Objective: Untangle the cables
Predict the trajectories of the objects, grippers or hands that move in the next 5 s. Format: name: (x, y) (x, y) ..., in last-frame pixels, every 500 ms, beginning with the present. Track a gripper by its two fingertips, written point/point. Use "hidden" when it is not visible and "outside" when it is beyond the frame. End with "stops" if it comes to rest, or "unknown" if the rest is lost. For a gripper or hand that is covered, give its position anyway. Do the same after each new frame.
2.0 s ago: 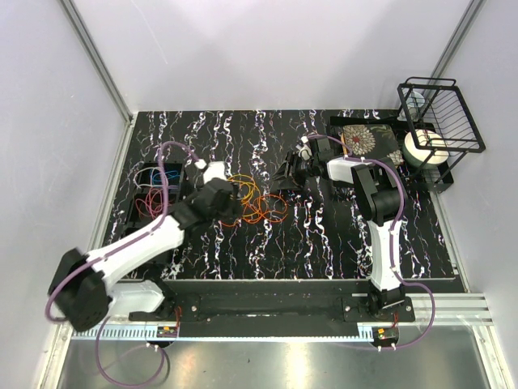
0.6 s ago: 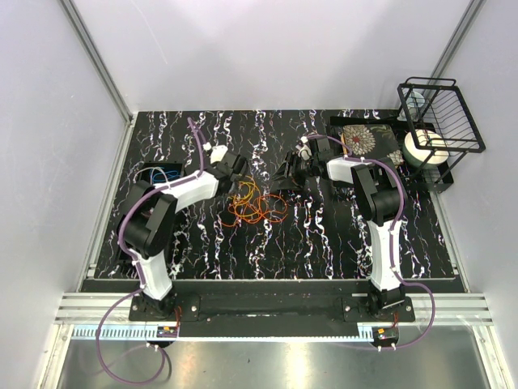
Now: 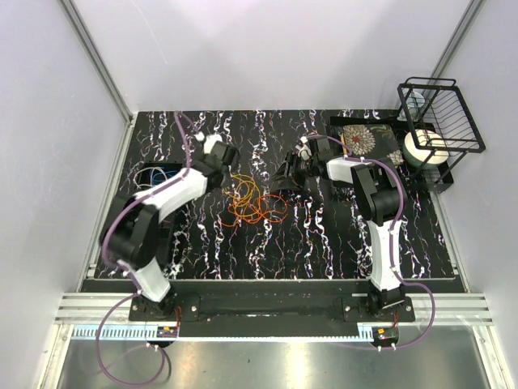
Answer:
yellow cable: (241, 194) (228, 170) (225, 187) (230, 194) (233, 196) (234, 197) (234, 197) (234, 197) (234, 197) (233, 194) (222, 168)
left gripper: (224, 173)/(228, 170) (192, 143)/(195, 140) (205, 159)/(208, 144) (227, 192)/(225, 166) (234, 212)/(237, 190) (234, 215)/(242, 196) (233, 215)/(242, 197) (230, 216)/(239, 200) (229, 215)/(236, 204) (232, 202)/(235, 198) (214, 156)/(217, 153)

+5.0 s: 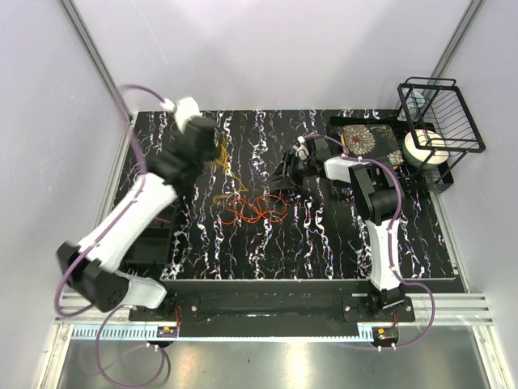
yellow cable: (225, 166) (194, 192) (164, 218) (150, 235) (145, 240) (145, 239) (147, 240) (148, 241) (148, 242) (149, 246) (151, 247)
left gripper: (218, 154)/(220, 151) (178, 183)/(180, 180) (139, 213)/(141, 209) (124, 227)/(126, 224) (126, 227)/(128, 224) (137, 222)/(138, 218) (151, 219)/(153, 216) (150, 238)/(153, 235) (156, 247)/(159, 243) (158, 242)/(162, 240) (147, 240)/(153, 237)

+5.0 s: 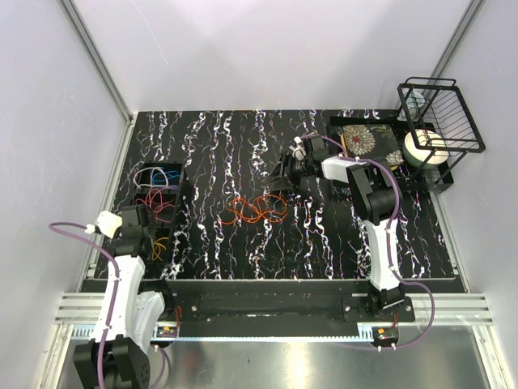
orange cable: (256, 210) (256, 210) (256, 210) (256, 210) (256, 210) (256, 210) (257, 210) (261, 212) (262, 193) (244, 173) (195, 174)
left gripper: (147, 241)/(153, 237) (149, 223)/(137, 212) (153, 205)/(126, 187) (214, 202)/(210, 175) (251, 209)/(259, 188) (266, 214)/(278, 195) (272, 217)/(284, 198) (273, 208)/(279, 200) (267, 182)/(270, 178) (234, 171)/(236, 167) (186, 177)/(188, 173)

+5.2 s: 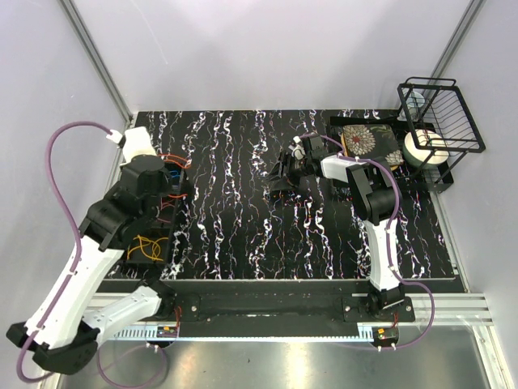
orange cable: (169, 177) (168, 185) (168, 192) (170, 199) (168, 200) (166, 202) (165, 204) (165, 205) (163, 206) stops
left gripper: (163, 182)/(164, 178) (163, 188)/(165, 185) (164, 195)/(166, 192) (166, 200)/(169, 198) (162, 203)/(165, 200) (159, 203)/(163, 200) (165, 201)/(162, 192) (172, 191)/(165, 178) (169, 183)/(165, 173) (166, 185)/(166, 177) (162, 190)/(165, 184)

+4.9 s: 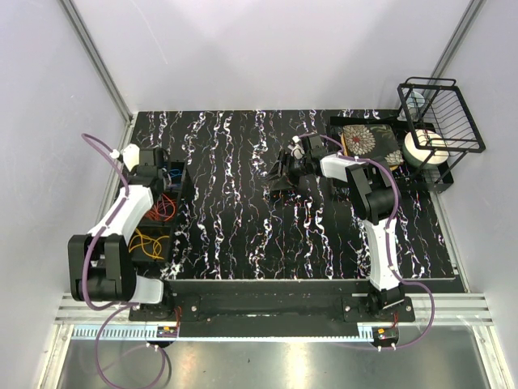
left gripper: (163, 186)/(166, 180) (159, 200)/(162, 194) (159, 205)/(158, 195) (169, 204)/(154, 186) (178, 212)/(161, 187) (179, 214)/(162, 187) stops
right gripper: (266, 179)/(270, 190) (266, 179)/(270, 190) (266, 179)/(270, 190) (266, 179)/(270, 190) (262, 176)/(271, 190) (261, 184)/(276, 192) (275, 173)/(289, 182) (316, 180)/(335, 186) (355, 190)/(381, 192) (363, 183)/(392, 186) (371, 183)/(398, 185)

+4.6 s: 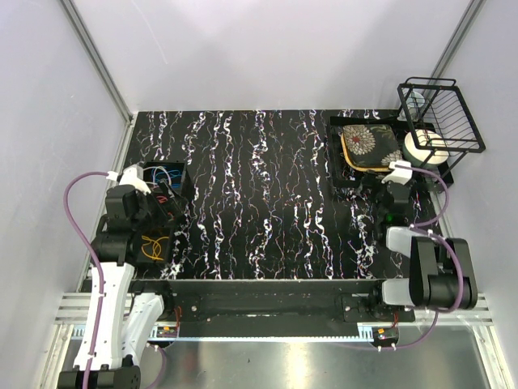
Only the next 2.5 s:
right gripper: (365, 181)/(394, 184) (373, 184)/(399, 186) (378, 184)/(402, 185) stops

